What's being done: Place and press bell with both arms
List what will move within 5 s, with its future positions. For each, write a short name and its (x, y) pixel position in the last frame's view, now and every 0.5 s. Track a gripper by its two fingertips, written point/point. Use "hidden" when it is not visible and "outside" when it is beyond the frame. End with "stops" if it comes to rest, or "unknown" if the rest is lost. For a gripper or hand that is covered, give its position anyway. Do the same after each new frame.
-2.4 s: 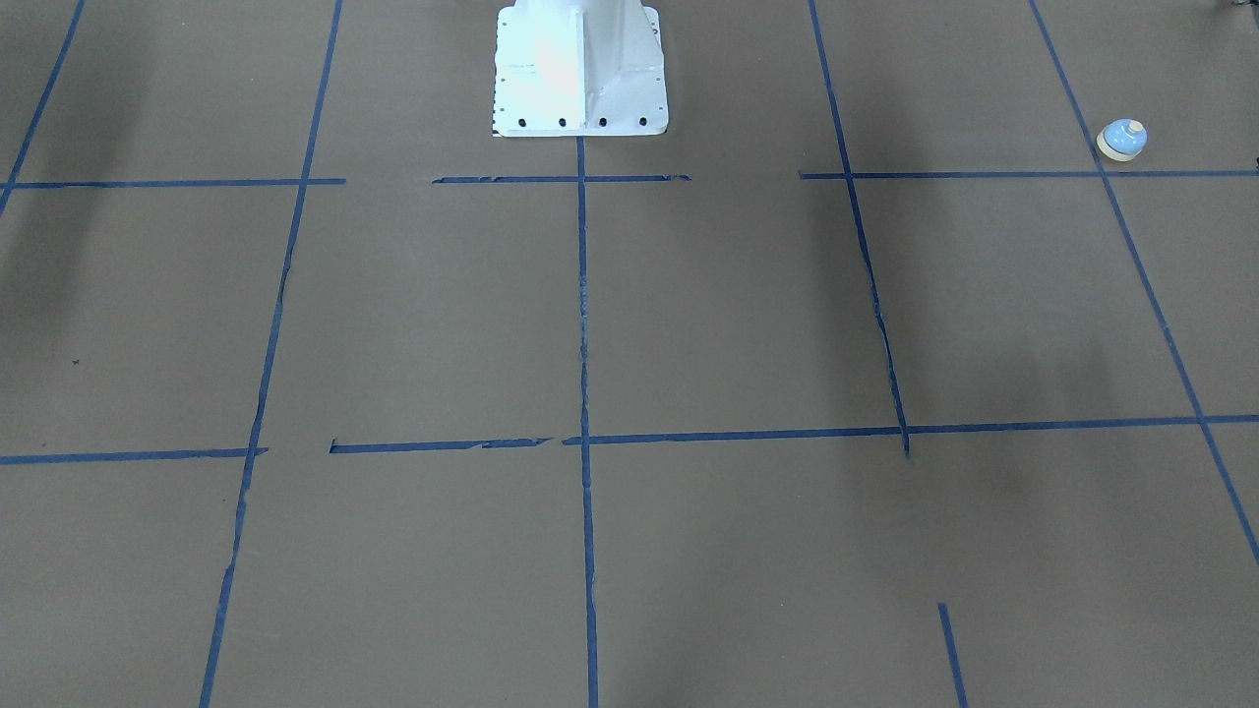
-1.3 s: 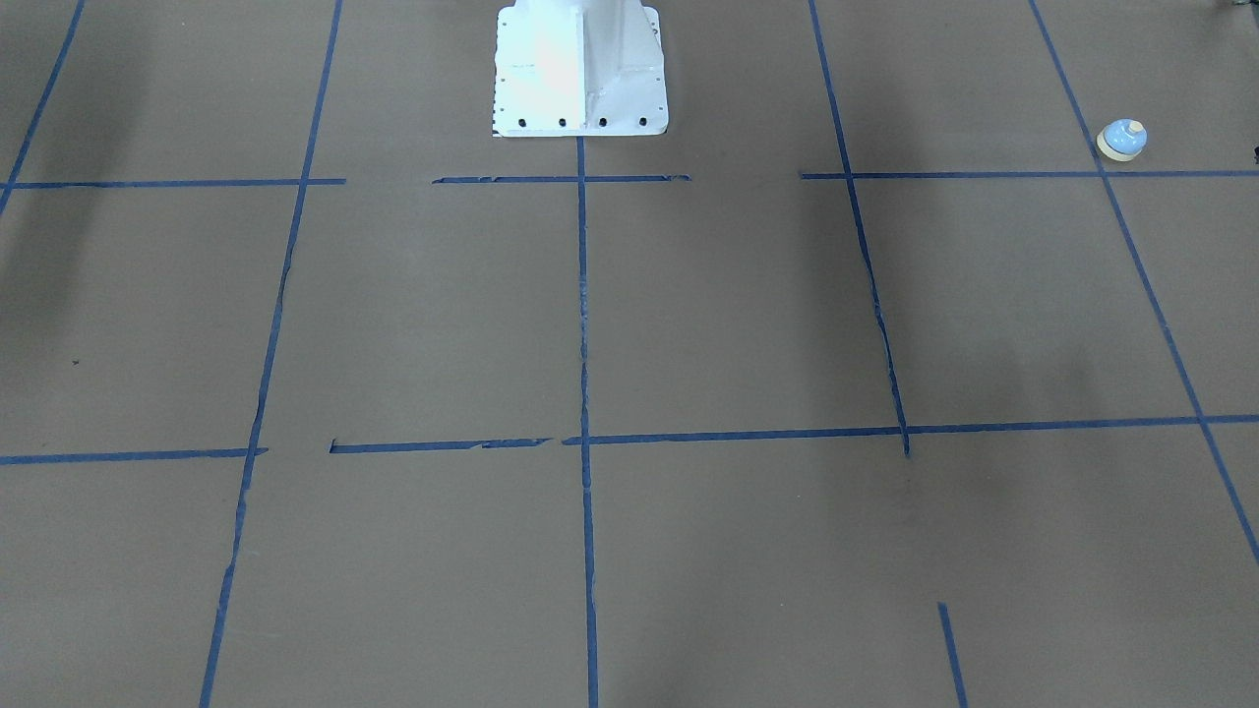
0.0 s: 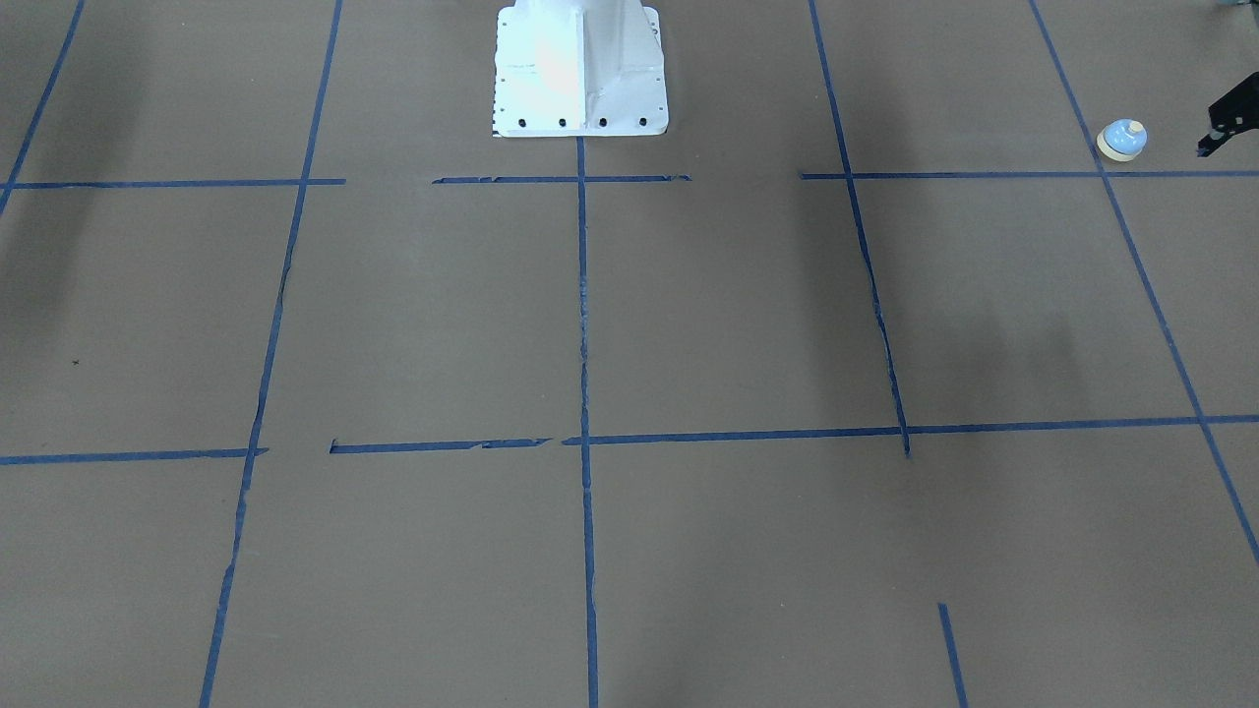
small blue bell: (1121, 140) (1121, 140) (1121, 140) (1121, 140) (1121, 140) (1121, 140) (1121, 140) (1121, 140) (1115, 143) (1077, 162) (1040, 182)
robot's left gripper: outside/(1204, 152) (1202, 155)/(1137, 148) (1170, 158)/(1111, 152) (1170, 147)/(1113, 139) (1161, 138)/(1105, 128) (1156, 138)/(1100, 127) (1149, 143)/(1094, 132) (1147, 145)/(1095, 134) (1143, 145)/(1098, 136) (1121, 154)/(1082, 143) (1066, 182)/(1027, 167)

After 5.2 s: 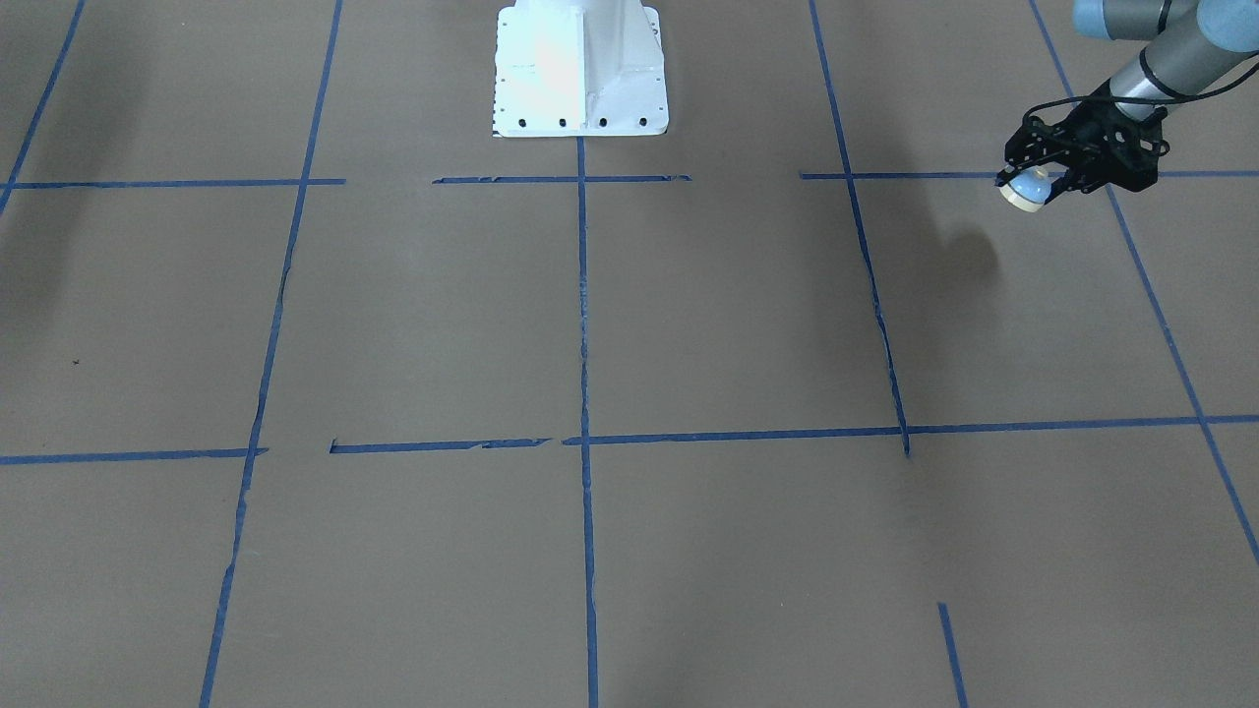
small blue bell: (1027, 189) (924, 227) (807, 262) (718, 301) (629, 340) (586, 359) stops
robot's left gripper: (1040, 199)/(1001, 183) (948, 242)/(906, 229) (796, 253)/(747, 249) (673, 295)/(623, 302) (618, 336)/(569, 344) (613, 348)/(564, 356) (608, 352)/(560, 359) (608, 352)/(556, 359) (606, 344)/(539, 355) (660, 295)/(587, 305) (816, 266)/(740, 258)
robot's right gripper: outside outside outside outside outside outside outside outside outside outside (72, 221)/outside

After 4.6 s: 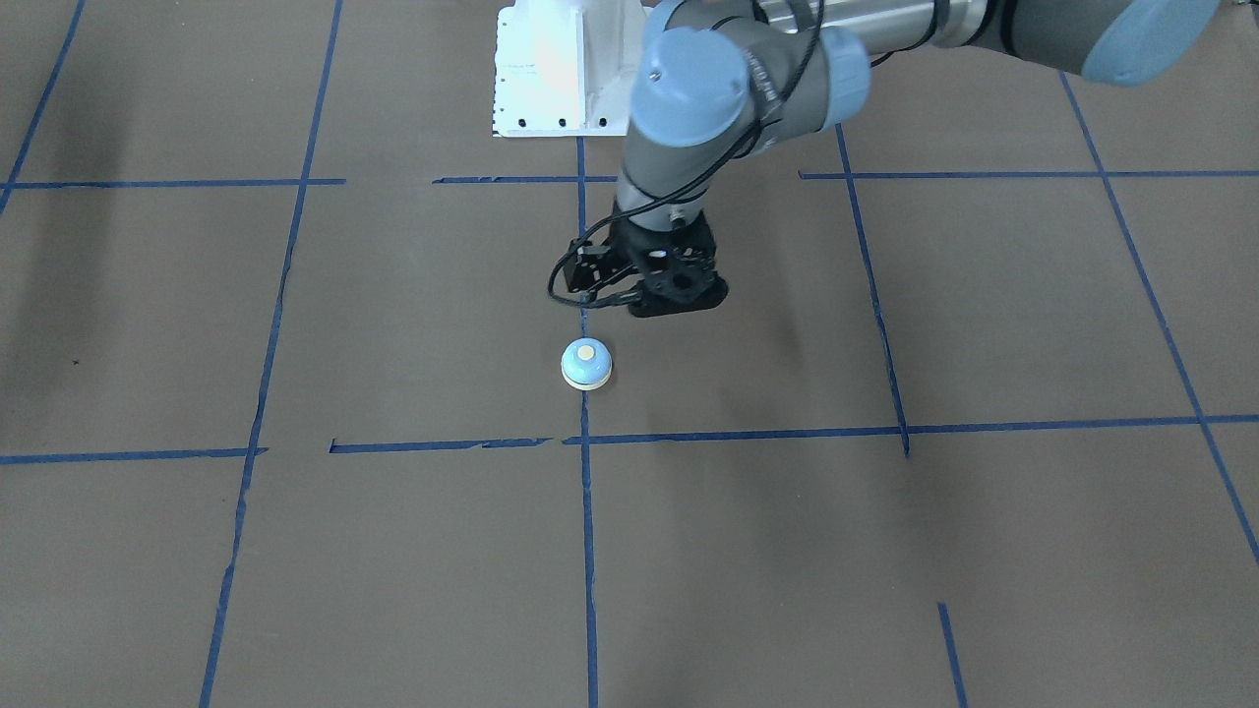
robot's left gripper: (693, 284)/(619, 291) (853, 259)/(776, 248) (1013, 215)/(935, 198) (1102, 196)/(1021, 179) (1105, 195)/(1024, 179) (1106, 195)/(1025, 179) (1102, 192)/(1022, 176) (1102, 191)/(1022, 175) (1104, 189)/(1024, 173) (1105, 189)/(1025, 173) (1133, 194)/(1054, 174)
robot's right gripper: outside (140, 226)/(60, 247) (461, 242)/(386, 252) (582, 277)/(531, 276) (592, 316)/(592, 316) (580, 336)/(580, 336) (586, 351)/(586, 351) (585, 356)/(585, 356) (591, 356)/(591, 356) (563, 320)/(563, 320) (384, 264)/(365, 264)

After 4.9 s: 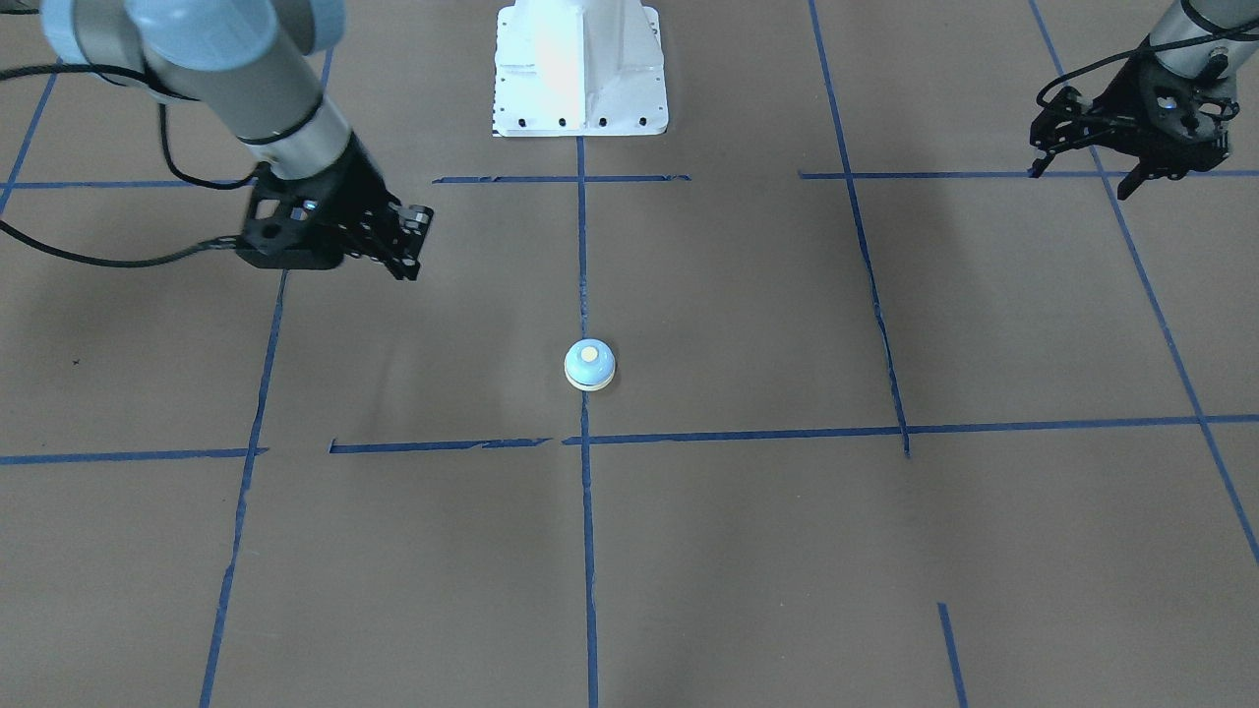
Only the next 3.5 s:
robot's left gripper: (1116, 194)/(1037, 174) (1242, 200)/(1161, 174) outside/(1257, 163) outside outside outside stops
robot's right gripper: (424, 275)/(421, 275) (199, 243)/(136, 248) outside outside outside stops

